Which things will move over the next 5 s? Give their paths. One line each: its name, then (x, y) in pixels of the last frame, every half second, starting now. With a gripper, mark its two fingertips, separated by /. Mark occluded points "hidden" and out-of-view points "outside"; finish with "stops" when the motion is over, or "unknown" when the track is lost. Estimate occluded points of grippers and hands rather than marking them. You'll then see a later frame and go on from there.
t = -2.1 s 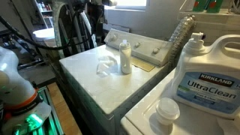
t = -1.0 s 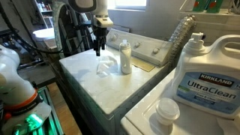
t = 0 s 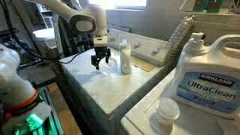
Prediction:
clear plastic measuring cup: (108, 67) (108, 67) (108, 67) (108, 67) (108, 67) (108, 67) (107, 68) (108, 69) (110, 69) (112, 67) (120, 60)
gripper: (98, 69)/(107, 63) (102, 72)/(110, 65) (103, 75)/(112, 68) (103, 76)/(111, 70) (103, 77)/(111, 71) (103, 76)/(111, 71) (104, 76)/(110, 72) (105, 76)/(111, 72) (107, 79)/(112, 75) (110, 75)/(115, 72) (116, 73)/(121, 70)

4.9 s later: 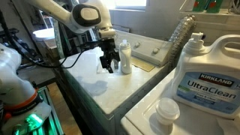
clear plastic measuring cup: (114, 65) (137, 49) (152, 38) (160, 32) (176, 21) (187, 22) (198, 22) (200, 32) (201, 38) (200, 38) (199, 38)
gripper: (112, 74)/(117, 71) (135, 61)/(140, 60) (163, 38)/(166, 40) (164, 35)/(168, 36) (189, 19)/(193, 19) (205, 22)/(209, 20) (211, 20)/(216, 17) (212, 33)/(217, 30) (213, 40)/(218, 36) (211, 40)/(217, 36) (210, 39)/(216, 36)

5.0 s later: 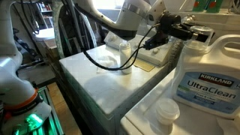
gripper: (210, 39)/(216, 36) (209, 39)/(215, 36) (213, 39)/(215, 35) (212, 40)/(215, 35) (210, 43)/(214, 36) (209, 44)/(214, 36) (209, 44)/(214, 36) (209, 43)/(214, 36) (201, 45)/(209, 38) (202, 38)/(211, 32) (203, 35)/(212, 29)

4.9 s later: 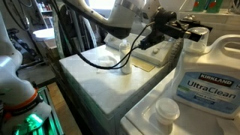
white plastic cap: (167, 111) (167, 111) (167, 111) (167, 111) (167, 111) (167, 111) (167, 111) (167, 111) (167, 111) (166, 103) (163, 86)
gripper: (202, 37)/(211, 30) (204, 26)/(216, 19) (186, 21)/(203, 16) (168, 24)/(182, 24) (157, 59)/(163, 58) (159, 94)/(156, 82) (168, 106)/(160, 90) (171, 107)/(162, 91) (172, 105)/(162, 91) (168, 99)/(165, 95) (161, 85)/(159, 84)

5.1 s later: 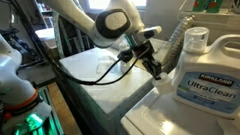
white plastic cap: (162, 83) (155, 74) (147, 66) (134, 70) (122, 73) (117, 74) (118, 73) (117, 71) (117, 71) (122, 69) (123, 68)
gripper: (160, 82)/(159, 82) (159, 78)/(158, 77) (143, 65)/(142, 65) (121, 70)/(120, 70) (118, 72)/(117, 72) (115, 74)/(114, 74) (116, 73)/(114, 74) (117, 70)/(109, 71) (120, 69)/(113, 71) (121, 69)/(119, 70) (121, 70)/(120, 71)

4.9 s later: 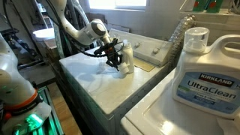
white plastic cap: (123, 68) (122, 68) (119, 68) (117, 67) stops
gripper: (121, 70)/(120, 71) (120, 70)/(118, 70) (114, 68)/(113, 69) (115, 66)/(108, 70) (114, 62)/(104, 67) (114, 58)/(105, 61) (114, 56)/(106, 58) (114, 57)/(107, 57) (109, 59)/(106, 57) (108, 63)/(108, 59) (109, 64)/(112, 60)

